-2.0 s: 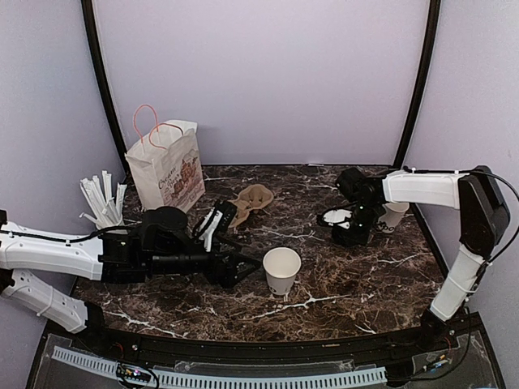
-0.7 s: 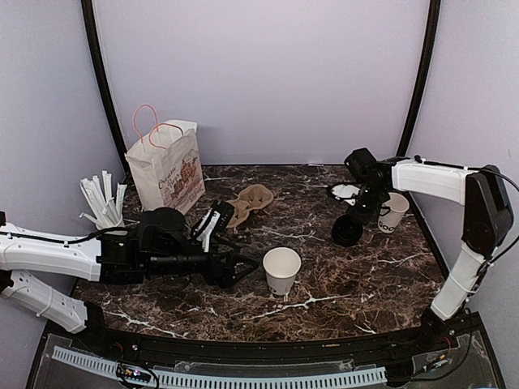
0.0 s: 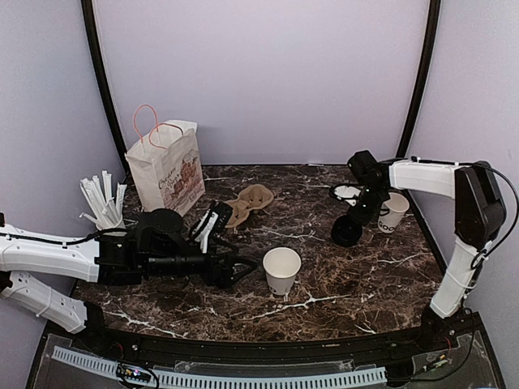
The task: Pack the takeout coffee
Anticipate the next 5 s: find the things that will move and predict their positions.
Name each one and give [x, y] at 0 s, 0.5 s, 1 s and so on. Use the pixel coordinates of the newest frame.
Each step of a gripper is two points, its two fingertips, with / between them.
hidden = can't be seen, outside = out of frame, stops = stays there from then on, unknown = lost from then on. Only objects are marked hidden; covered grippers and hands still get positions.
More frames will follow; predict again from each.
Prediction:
black cup lid: [347, 229] [345, 230] [347, 218] [340, 201] [338, 191] [341, 189] [343, 188] [344, 188] [343, 187] [344, 187] [331, 222]
robot's left gripper: [238, 250]/[256, 266] [238, 251]/[256, 266] [237, 252]/[255, 267] [254, 226]/[276, 250] [289, 171]/[315, 211] [317, 177]/[338, 219] [325, 166]/[348, 206] [326, 169]/[349, 208] [325, 174]/[349, 213] [328, 171]/[352, 203] [313, 181]/[336, 212]
robot's right gripper: [355, 221]/[358, 218] [353, 222]/[356, 218] [354, 219]/[354, 218] [344, 193]/[344, 192] [335, 186]/[335, 186] [336, 184]/[336, 184] [336, 184]/[335, 184] [336, 185]/[336, 185] [336, 185]/[335, 185] [335, 185]/[335, 185] [347, 184]/[345, 179]

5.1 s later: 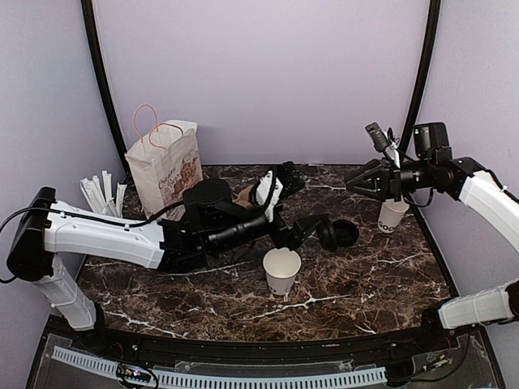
black cup lid: [327, 233] [308, 264] [300, 264] [299, 263] [300, 263] [299, 263] [299, 262] [300, 259] [300, 259] [304, 249] [307, 240]
robot's left gripper: [303, 184]/[326, 215] [263, 206]/[286, 229] [240, 223]/[265, 241] [211, 221]/[239, 234] [205, 225]/[232, 237] [206, 228]/[234, 240] [206, 229]/[234, 240] [205, 230]/[233, 242] [204, 229]/[231, 241] stops
robot's right gripper: [347, 187]/[346, 181] [342, 219]/[344, 215] [334, 254]/[336, 243] [310, 253]/[314, 237] [297, 263]/[302, 245] [296, 271]/[300, 249] [295, 270]/[300, 248] [297, 268]/[302, 245] [298, 267]/[303, 242] [300, 266]/[306, 246] [309, 248]/[314, 227]

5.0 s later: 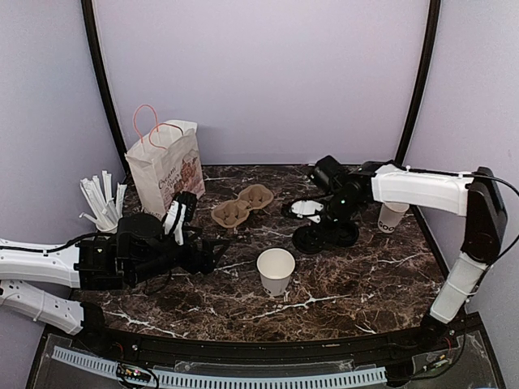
black cup lid: [308, 240] [292, 244] [278, 250] [276, 258] [274, 260] stops
robot's left gripper: [202, 230]/[229, 242] [201, 233]/[228, 245] [195, 236]/[221, 247] [191, 240]/[216, 250] stops
robot's right gripper: [309, 248]/[314, 227] [292, 250]/[294, 227] [281, 260]/[280, 236] [279, 267]/[277, 243] [278, 269]/[276, 245] [280, 268]/[277, 244] [281, 267]/[278, 242] [280, 271]/[278, 246] stops

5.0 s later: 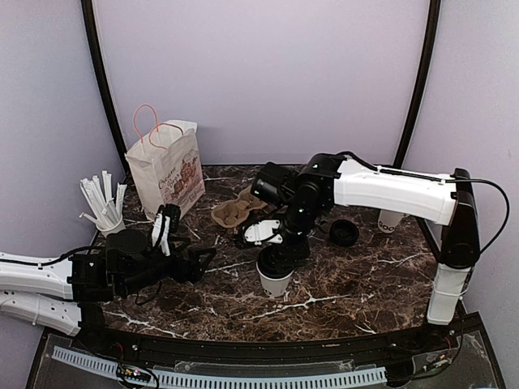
white paper cup: [275, 273] [275, 273] [275, 274] [275, 274] [275, 274] [275, 274] [278, 273] [286, 276] [294, 280] [292, 280] [288, 279]
black cup lid: [276, 263] [277, 263] [276, 265] [275, 265] [275, 265] [276, 264] [276, 260] [285, 265] [293, 269] [291, 269] [288, 269]
robot's left gripper: [190, 240]/[215, 250] [191, 240]/[216, 250] [190, 241]/[216, 251] [194, 243]/[219, 253] [229, 258]/[251, 261] [259, 264]/[275, 260] [262, 263]/[271, 255] [270, 265]/[278, 259] [281, 267]/[290, 263] [279, 266]/[288, 264] [271, 266]/[279, 265]
robot's right gripper: [280, 271]/[277, 247] [281, 273]/[277, 248] [280, 275]/[277, 250] [279, 275]/[276, 251] [279, 276]/[276, 251] [279, 276]/[276, 251] [295, 250]/[297, 225] [301, 268]/[306, 257] [311, 263]/[315, 260] [310, 270]/[311, 271] [304, 269]/[304, 270]

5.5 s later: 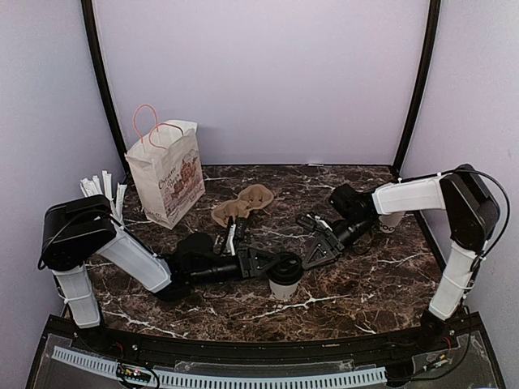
white paper cup: [284, 278] [291, 284] [286, 294] [286, 294] [288, 296] [290, 297] [293, 297] [299, 295] [296, 289] [294, 285] [293, 283]
black cup lid: [285, 268] [292, 275] [287, 287] [287, 288] [290, 289] [291, 289] [293, 290] [300, 288] [297, 280] [295, 278] [294, 276]
robot's left gripper: [273, 263]/[279, 261] [279, 266]/[286, 266] [281, 271]/[288, 271] [272, 264]/[286, 267] [260, 271]/[275, 279] [262, 291]/[276, 296] [266, 296]/[279, 299] [278, 302]/[291, 303] [273, 290]/[286, 292] [262, 277]/[279, 284] [267, 280]/[287, 285]
robot's right gripper: [304, 266]/[306, 267] [303, 259]/[306, 258] [298, 273]/[300, 274] [298, 274]/[300, 274] [299, 273]/[301, 272] [299, 273]/[301, 272] [299, 273]/[301, 272] [297, 272]/[301, 271] [296, 263]/[299, 262] [297, 251]/[301, 248] [304, 254]/[307, 251]

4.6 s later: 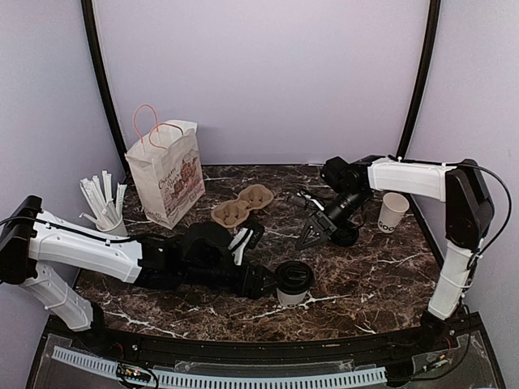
robot's left gripper: [262, 275]/[280, 282] [271, 278]/[291, 282] [271, 252]/[289, 258] [256, 251]/[274, 254] [264, 257]/[281, 258] [268, 267]/[284, 266] [272, 274]/[285, 272] [279, 268]/[291, 266] [267, 258]/[279, 256] [264, 270]/[274, 266] [267, 270]/[277, 265]
robot's right gripper: [298, 248]/[302, 245] [307, 258]/[310, 255] [317, 273]/[315, 268] [321, 270]/[321, 266] [316, 263]/[319, 257] [307, 254]/[310, 249] [306, 261]/[308, 258] [315, 267]/[317, 263] [316, 266]/[317, 263] [315, 268]/[317, 266] [314, 269]/[316, 267]

